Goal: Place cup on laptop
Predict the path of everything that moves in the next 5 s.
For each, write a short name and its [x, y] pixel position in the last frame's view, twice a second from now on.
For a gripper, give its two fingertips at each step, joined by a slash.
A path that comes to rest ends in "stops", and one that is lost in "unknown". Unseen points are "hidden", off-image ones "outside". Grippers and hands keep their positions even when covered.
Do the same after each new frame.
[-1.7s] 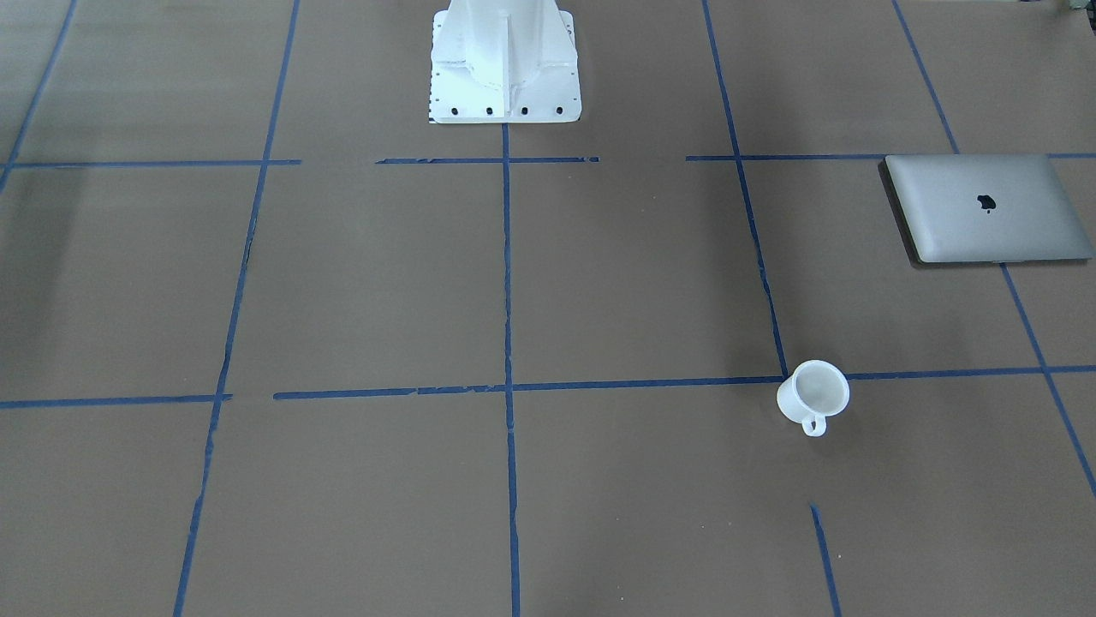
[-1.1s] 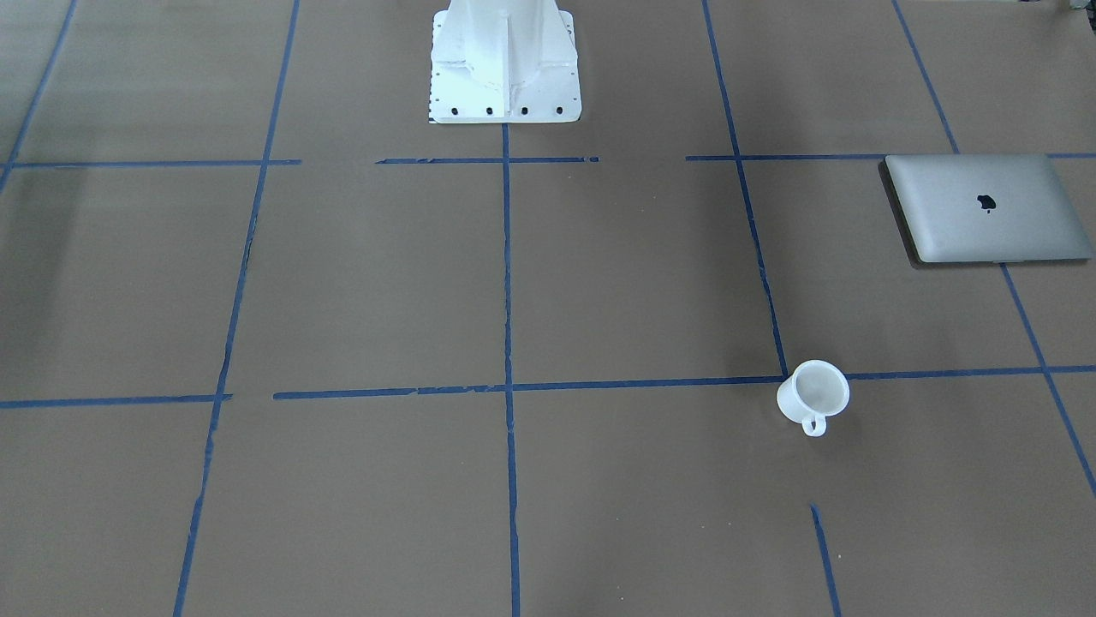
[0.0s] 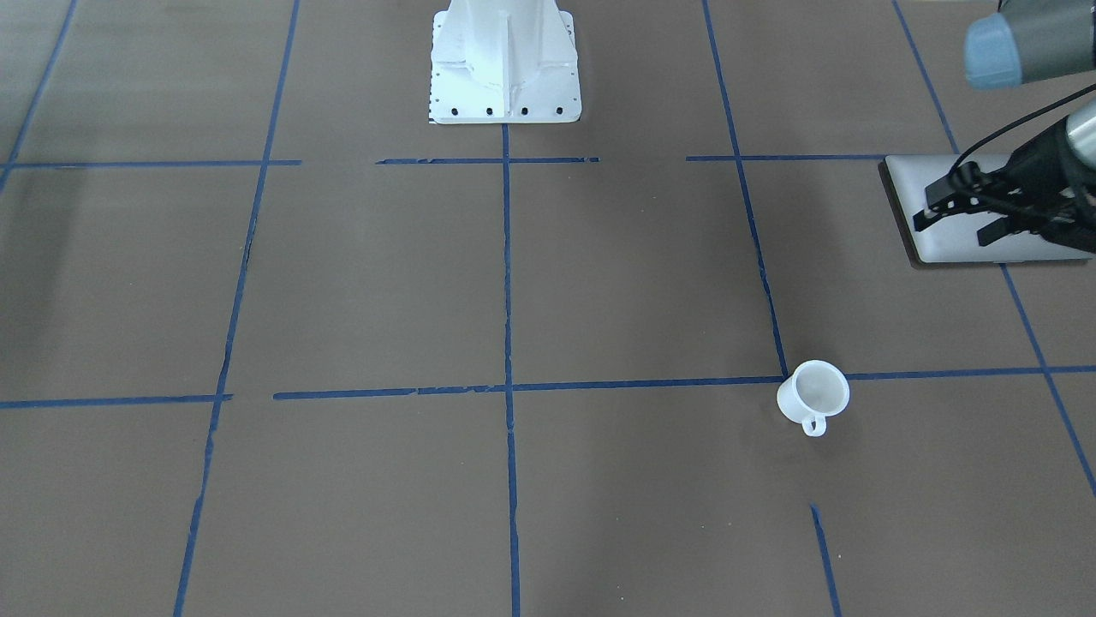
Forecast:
white cup with handle: [813, 394] [813, 394] [813, 394] [814, 394] [818, 393] [822, 393] [923, 307] [1004, 228] [1023, 200] [1020, 195] [1011, 193]
robot's left gripper: [975, 242]/[916, 227] [904, 343]/[838, 339] [890, 416]/[824, 412] [866, 438]/[804, 437] [829, 433]/[794, 433] [824, 438]/[813, 438] [923, 360]/[913, 360] [1031, 252]/[1021, 251] [1040, 231]/[1031, 230] [1033, 230]/[1024, 230] [1025, 227]/[1016, 227]

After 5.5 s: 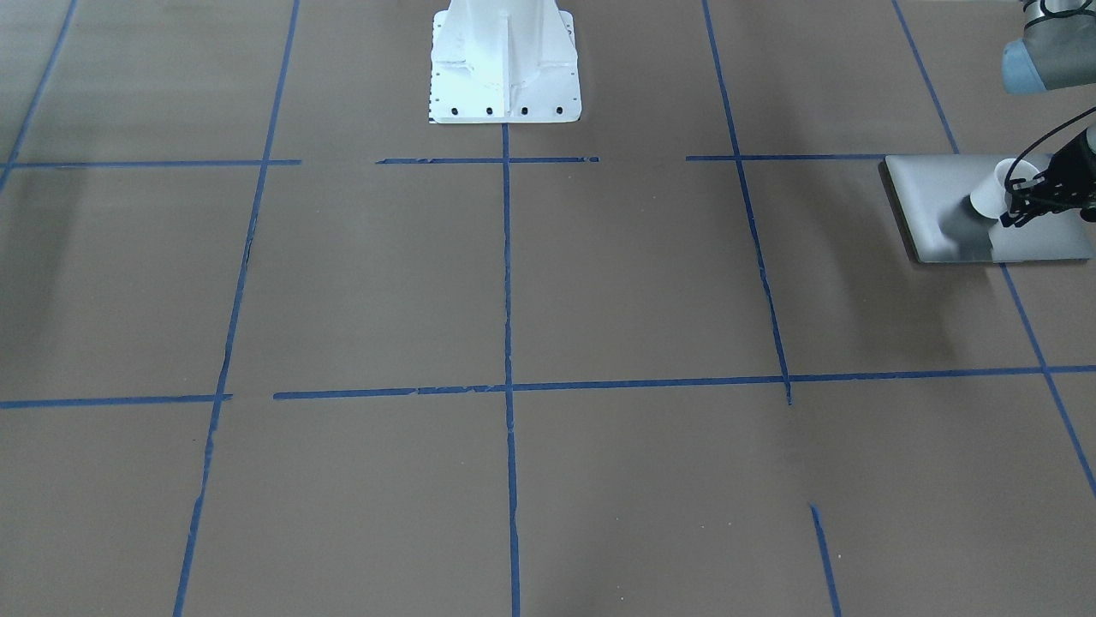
robot's left gripper: [1010, 225]/[1001, 225] [1020, 227]/[989, 225] [1052, 217]/[1000, 205] outside outside outside stops

